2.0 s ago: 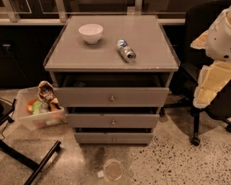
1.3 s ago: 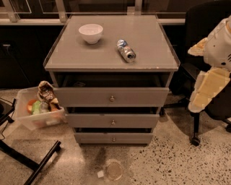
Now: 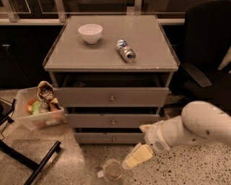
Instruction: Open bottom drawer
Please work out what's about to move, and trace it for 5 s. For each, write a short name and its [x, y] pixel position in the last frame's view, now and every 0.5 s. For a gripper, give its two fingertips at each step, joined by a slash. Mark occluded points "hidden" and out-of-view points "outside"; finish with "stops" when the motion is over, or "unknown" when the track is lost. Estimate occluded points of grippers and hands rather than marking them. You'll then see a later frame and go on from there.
robot gripper with yellow fingers: [125, 167]/[140, 127] [123, 163]/[141, 125] [122, 163]/[139, 128] [124, 161]/[140, 131] [124, 157]/[142, 131] [123, 157]/[142, 134] [123, 158]/[142, 136] [124, 153]/[143, 135] [124, 148]/[141, 132] [122, 147]/[138, 131] [120, 145]/[135, 130]

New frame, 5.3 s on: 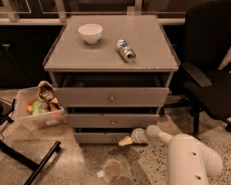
grey drawer with metal knob: [113, 135] [113, 135] [113, 136] [113, 137] [113, 138] [113, 139] [113, 141] stops
robot gripper with yellow fingers: [119, 144]/[134, 129] [120, 145]/[135, 129] [123, 144]/[136, 130] [126, 142]/[136, 132] [126, 142]/[134, 134] [127, 143]/[132, 136] [129, 146]/[135, 139] [130, 157]/[141, 141] [130, 158]/[141, 142] [130, 154]/[137, 143] [129, 149]/[131, 143]

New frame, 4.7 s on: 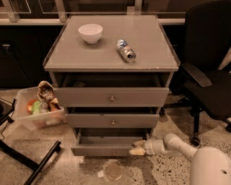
grey drawer with metal knob: [113, 142] [113, 142] [113, 142] [113, 142] [113, 142] [113, 142] [113, 143] [113, 145] [113, 147] [113, 149] [113, 151]
robot gripper with yellow fingers: [130, 152]/[134, 144] [129, 147]/[130, 143] [127, 142]/[127, 139] [125, 139]/[125, 136] [125, 139]/[125, 137] [127, 142]/[128, 140] [129, 145]/[129, 143] [129, 149]/[133, 138] [129, 152]/[136, 134] [129, 156]/[137, 134] [130, 160]/[138, 135]

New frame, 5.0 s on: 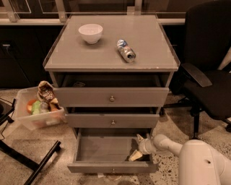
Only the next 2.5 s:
robot gripper with yellow fingers: [130, 160]/[138, 135] [130, 158]/[136, 141] [131, 156]/[134, 147] [132, 156]/[133, 154] [132, 158]/[133, 156] [133, 166]/[137, 149]

